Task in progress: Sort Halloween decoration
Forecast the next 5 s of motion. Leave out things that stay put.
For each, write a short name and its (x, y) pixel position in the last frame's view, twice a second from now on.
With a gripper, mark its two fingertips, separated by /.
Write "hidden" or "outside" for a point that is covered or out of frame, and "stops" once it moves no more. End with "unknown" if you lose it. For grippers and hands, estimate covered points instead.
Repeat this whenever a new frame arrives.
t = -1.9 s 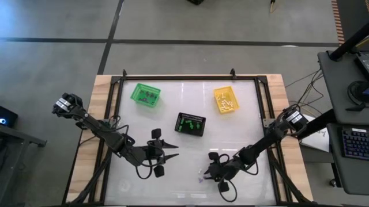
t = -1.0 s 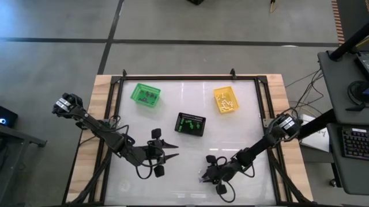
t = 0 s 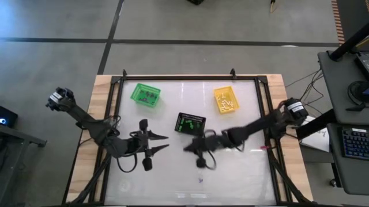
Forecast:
small purple decoration: (184, 150) (166, 105) (150, 95) stops
robot's left gripper: (169, 139)/(169, 145) (159, 136)/(160, 142) (155, 136)/(156, 142) (153, 138)/(154, 144) (153, 138)/(153, 144) (159, 147)/(160, 153) (174, 164)/(174, 169) (187, 160)/(188, 165) (193, 166)/(194, 173) (199, 168)/(200, 174) (198, 165)/(199, 172)
robot's right gripper: (184, 151)/(184, 151) (167, 104)/(167, 104) (151, 93)/(151, 93) (147, 89)/(147, 88) (154, 94)/(156, 90) (193, 120)/(194, 115) (213, 150)/(213, 145) (226, 159)/(226, 155) (229, 165)/(229, 160) stops

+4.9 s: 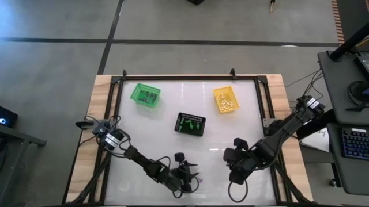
small white bone: (200, 171) (200, 171) (200, 171) (198, 167) (188, 157) (182, 152) (187, 153) (192, 154) (196, 153) (196, 152) (196, 145)
robot's left gripper: (197, 165)/(199, 172) (198, 167)/(199, 174) (199, 170)/(200, 174) (199, 170)/(199, 170) (188, 157)/(188, 157) (179, 151)/(179, 151) (186, 153)/(186, 153) (194, 157)/(194, 157) (195, 154)/(195, 155) (196, 153)/(196, 153) (194, 148)/(196, 153)
robot's right gripper: (228, 165)/(228, 161) (228, 165)/(228, 161) (227, 164)/(228, 160) (224, 161)/(225, 156) (207, 169)/(206, 164) (200, 157)/(199, 151) (197, 154)/(196, 149) (197, 153)/(196, 148) (198, 155)/(196, 150) (196, 152)/(196, 152) (196, 151)/(196, 150)

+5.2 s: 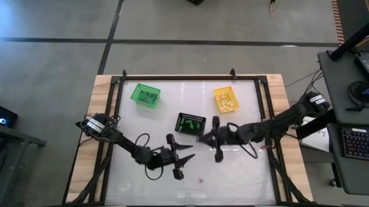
small white bone: (197, 140) hidden hidden hidden hidden (223, 102) stops
robot's left gripper: (193, 147)/(195, 154) (191, 147)/(193, 154) (190, 145)/(193, 152) (191, 145)/(193, 152) (191, 146)/(193, 153) (192, 155)/(193, 162) (201, 173)/(202, 181) (201, 186)/(199, 193) (201, 180)/(200, 186) (202, 178)/(201, 183) (201, 180)/(201, 180)
robot's right gripper: (196, 141)/(196, 140) (215, 103)/(216, 103) (223, 96)/(223, 96) (224, 97)/(227, 95) (214, 105)/(218, 103) (210, 139)/(211, 136) (226, 175)/(226, 171) (229, 185)/(229, 182) (223, 197)/(224, 193) (222, 201)/(221, 197) (221, 200)/(221, 196)

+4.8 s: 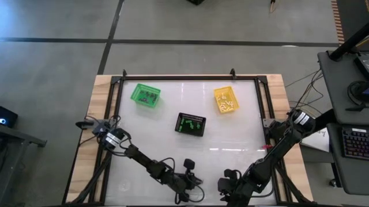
small purple decoration: (202, 181) (196, 172) (191, 163) (169, 128) hidden hidden (147, 94) stops
robot's left gripper: (201, 179)/(201, 181) (201, 179)/(201, 179) (197, 172)/(197, 172) (161, 119)/(161, 119) (147, 95)/(147, 95) (145, 93)/(147, 94) (157, 113)/(158, 116) (148, 116)/(148, 117) (144, 120)/(143, 121) (146, 128)/(145, 130) (148, 129)/(147, 131)
robot's right gripper: (221, 200)/(221, 196) (222, 200)/(221, 196) (224, 183)/(223, 179) (212, 161)/(212, 157) (206, 140)/(206, 136) (208, 139)/(209, 135) (207, 136)/(207, 132) (222, 126)/(222, 123) (234, 123)/(234, 120) stops

